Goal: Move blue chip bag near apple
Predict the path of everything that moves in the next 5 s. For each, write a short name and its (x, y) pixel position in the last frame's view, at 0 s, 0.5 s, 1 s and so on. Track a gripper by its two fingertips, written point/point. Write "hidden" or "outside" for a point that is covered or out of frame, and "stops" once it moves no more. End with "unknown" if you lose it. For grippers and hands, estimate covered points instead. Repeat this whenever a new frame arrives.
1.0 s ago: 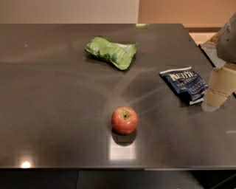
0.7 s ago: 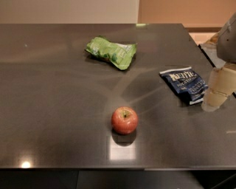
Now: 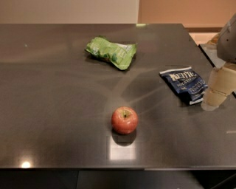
blue chip bag: (192, 85) (192, 85) (192, 85) (192, 85) (192, 84) (194, 81) (195, 78) (187, 75) (171, 75) (159, 81) (147, 88)
robot gripper: (208, 108)/(204, 46) (200, 102)/(212, 51) (196, 99)/(217, 57) (193, 99)/(218, 62) (191, 98)/(217, 67) (191, 97)/(214, 72) (194, 93)/(208, 78) (190, 88)/(196, 81) (178, 87)/(184, 80) (169, 94)/(175, 87) (162, 102)/(167, 94)

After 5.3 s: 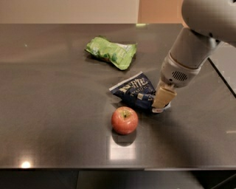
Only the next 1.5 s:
blue chip bag: (140, 93) (137, 96) (136, 95) (140, 100)
robot gripper: (157, 107)/(162, 100) (154, 110)/(159, 102) (153, 110)/(160, 102) (152, 120)/(164, 90)

